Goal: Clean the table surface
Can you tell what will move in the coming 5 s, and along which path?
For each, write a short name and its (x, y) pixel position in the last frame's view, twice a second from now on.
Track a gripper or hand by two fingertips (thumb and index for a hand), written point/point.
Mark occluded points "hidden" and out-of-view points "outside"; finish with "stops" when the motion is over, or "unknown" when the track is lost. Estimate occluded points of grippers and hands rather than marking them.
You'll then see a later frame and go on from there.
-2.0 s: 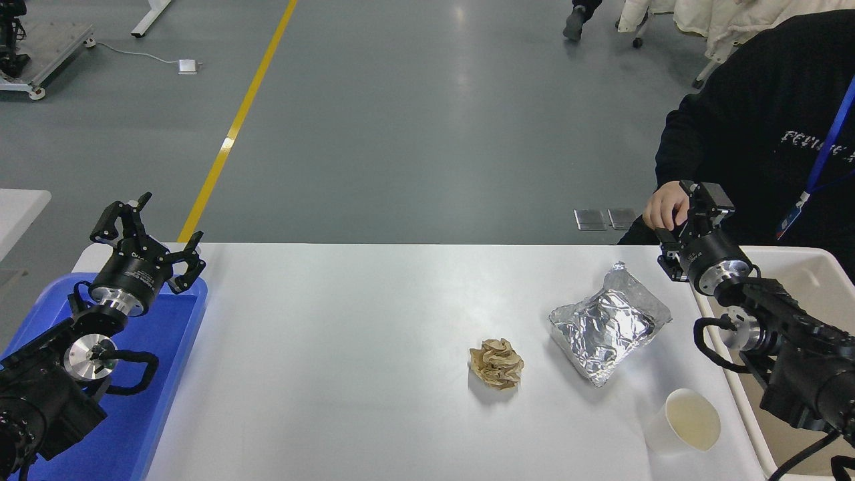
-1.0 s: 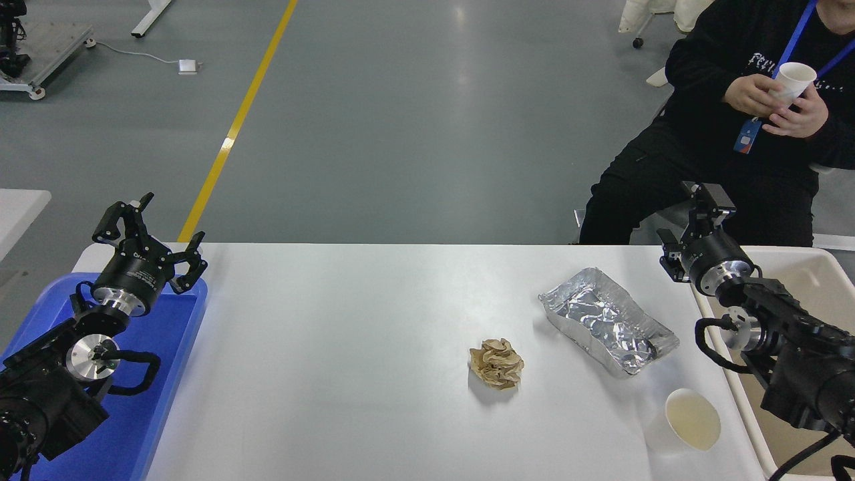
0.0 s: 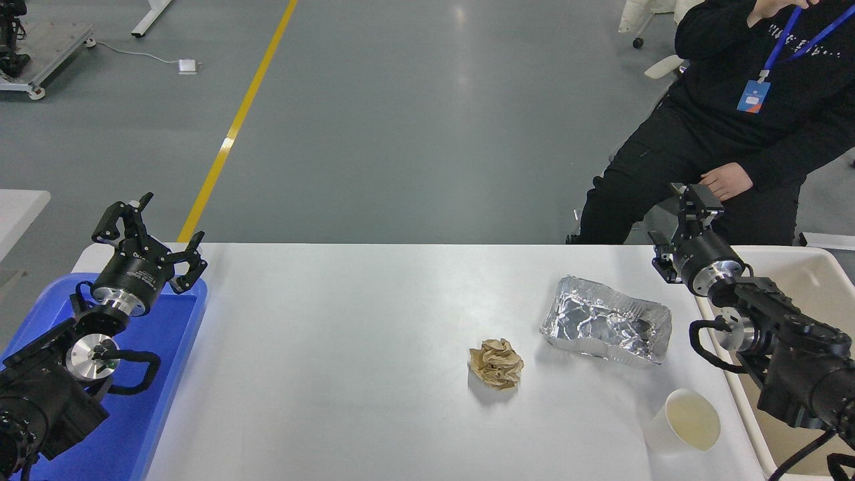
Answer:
white paper cup: (684, 422) (684, 422) (684, 422) (684, 422) (684, 422) (684, 422) (684, 422) (684, 422) (704, 438) (732, 432) (803, 388)
left hand: (796, 0)/(815, 4) (793, 0)/(812, 4) (791, 0)/(808, 7) (794, 1)/(810, 9) (795, 3)/(812, 5) (793, 0)/(809, 7) (783, 0)/(800, 1) (772, 0)/(788, 0) (768, 0)/(780, 0) (783, 0)/(800, 3) (790, 10)/(800, 15)
robot's right gripper: (676, 182)/(655, 225) (652, 179)/(654, 222) (647, 265)/(679, 288) (717, 348)/(763, 356) (739, 400)/(788, 402) (722, 425)/(770, 426) (693, 433)/(740, 433) (680, 431)/(716, 431) (695, 444)/(695, 444) (723, 439)/(723, 439) (799, 406)/(799, 406)

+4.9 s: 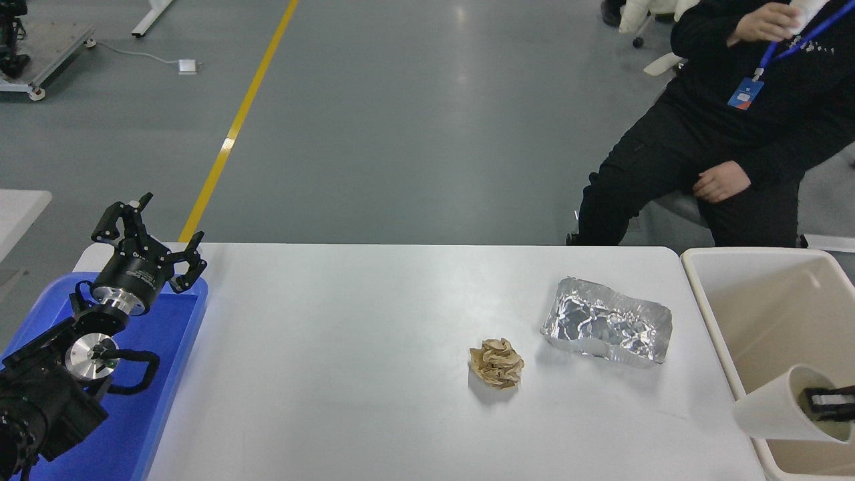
white paper cup: (792, 405) (848, 318) hidden hidden (845, 294) (826, 335) (810, 347) hidden hidden hidden hidden
left hand: (791, 9)/(800, 15) (788, 11)/(800, 16) (788, 11)/(800, 17) (792, 5)/(809, 10) (796, 1)/(815, 6) (799, 1)/(818, 7) (800, 1)/(820, 7) (800, 1)/(820, 6) (790, 0)/(808, 3) (776, 0)/(791, 0) (773, 0)/(787, 0)
robot's right gripper: (775, 418)/(775, 418) outside outside outside outside (818, 322)/outside (822, 321)/outside (833, 270)/(853, 317) (750, 204)/(728, 250) (636, 207)/(598, 245) (605, 210)/(573, 248)

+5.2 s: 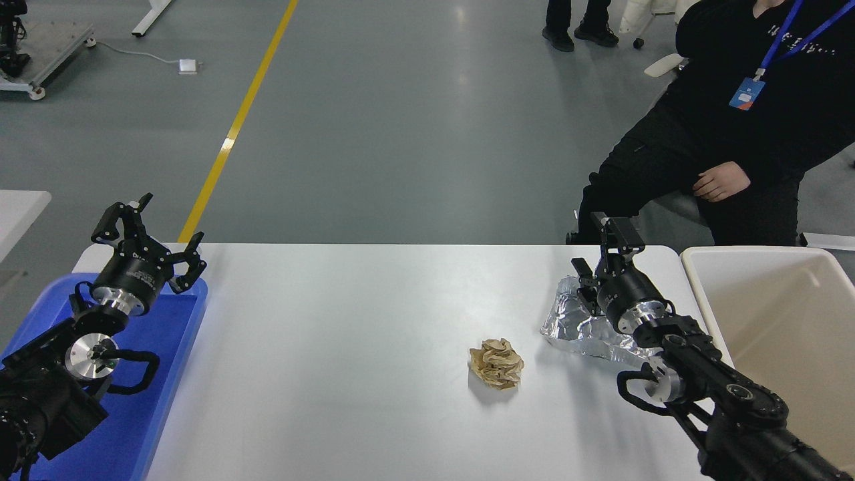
aluminum foil tray: (607, 321) (607, 321) (607, 321) (607, 321) (607, 321) (615, 325) (633, 326) (674, 301) (750, 252) (794, 225) (792, 230)
left hand: (772, 0)/(787, 0) (788, 0)/(806, 2) (791, 0)/(808, 8) (791, 0)/(809, 8) (794, 0)/(811, 8) (795, 2)/(813, 11) (799, 3)/(816, 13) (799, 1)/(818, 8) (785, 0)/(803, 2) (776, 0)/(791, 0) (774, 0)/(788, 0)
robot's right gripper: (595, 210)/(576, 252) (588, 231)/(605, 263) (610, 297)/(652, 310) (656, 321)/(705, 328) (643, 336)/(692, 344) (654, 344)/(654, 344) (671, 338)/(671, 338) (703, 310)/(703, 310) (811, 247)/(811, 247) outside outside

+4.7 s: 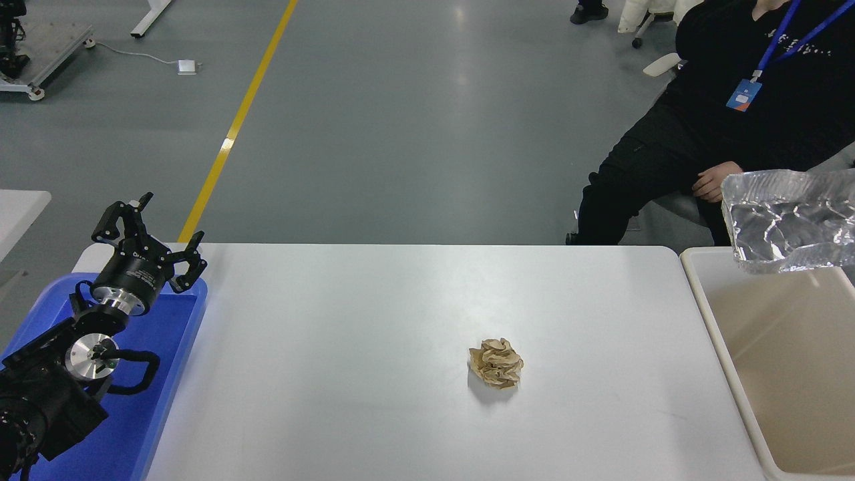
aluminum foil tray: (803, 220) (784, 236) (783, 270) (765, 315) (751, 353) hidden hidden hidden hidden hidden hidden
left hand: (775, 0)/(790, 0) (774, 0)/(787, 0) (774, 0)/(788, 0) (785, 1)/(801, 4) (795, 1)/(812, 7) (796, 1)/(814, 6) (797, 1)/(816, 5) (798, 1)/(816, 4) (798, 1)/(816, 4) (798, 1)/(815, 8) (798, 1)/(815, 12)
robot's right gripper: outside (853, 244)/(853, 244) (839, 294)/(839, 294) (852, 344)/(853, 344) (844, 334)/outside (798, 270)/(795, 323) (667, 227)/(644, 274) (590, 216)/(554, 256) (589, 219)/(544, 253) (529, 259)/(525, 302) (544, 274)/(570, 299)

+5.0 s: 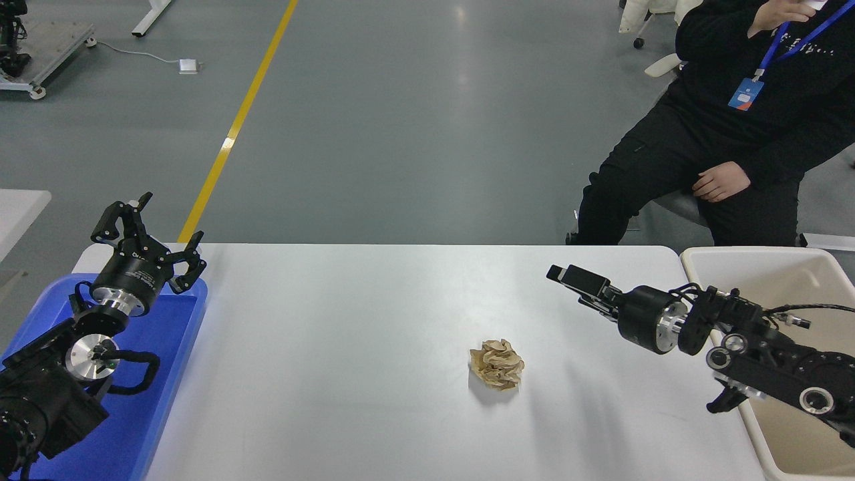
crumpled brown paper: (496, 363) (496, 363) (496, 363) (496, 363) (492, 363) (486, 364) (482, 357) (516, 319) (636, 255) (748, 209) (827, 196)
left hand: (798, 1)/(815, 12) (798, 1)/(814, 9) (796, 1)/(812, 9) (796, 1)/(812, 11) (796, 1)/(811, 10) (796, 1)/(811, 10) (796, 1)/(812, 8) (797, 0)/(816, 4) (775, 0)/(791, 0) (772, 0)/(787, 0) (784, 0)/(802, 1)
robot's right gripper: (543, 275)/(569, 300) (539, 270)/(570, 291) (522, 348)/(565, 350) (483, 358)/(529, 358) (468, 361)/(514, 360) (467, 365)/(496, 364) (480, 364)/(480, 364) (520, 318)/(520, 318) (644, 251)/(644, 251) (744, 208)/(744, 208) outside

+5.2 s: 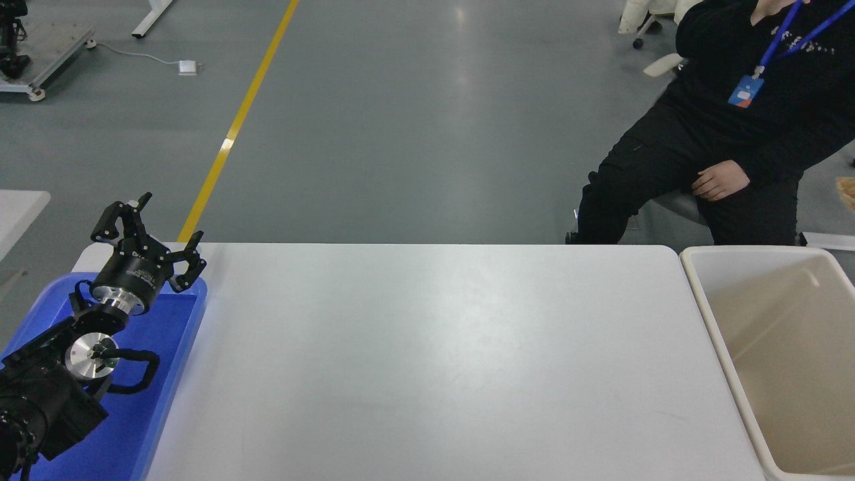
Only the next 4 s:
crumpled brown paper: (852, 192) (845, 248) (816, 310) (793, 350) (765, 381) hidden hidden hidden hidden
white paper cup: hidden (779, 29) (744, 85) (742, 107) (752, 128) (775, 140) (786, 145) (786, 154) (794, 171)
left hand: (788, 0)/(807, 1) (759, 22)/(772, 34) (732, 72)/(733, 93) (730, 93)/(731, 115) (732, 124)/(730, 143) (724, 157)/(716, 172) (719, 176)/(705, 189) (717, 185)/(701, 198) (721, 202)/(705, 215)
right hand: (697, 174)/(692, 187) (707, 162)/(698, 177) (760, 90)/(730, 109) (759, 105)/(727, 119) (772, 121)/(739, 139) (796, 131)/(766, 151) (810, 134)/(781, 157) (809, 143)/(779, 167) (818, 159)/(785, 184)
robot's right gripper: outside outside (822, 315)/(822, 315) (786, 328)/(846, 358) (814, 317)/outside (784, 267)/(805, 314) (698, 195)/(677, 240) (621, 190)/(586, 230) (615, 198)/(576, 235)

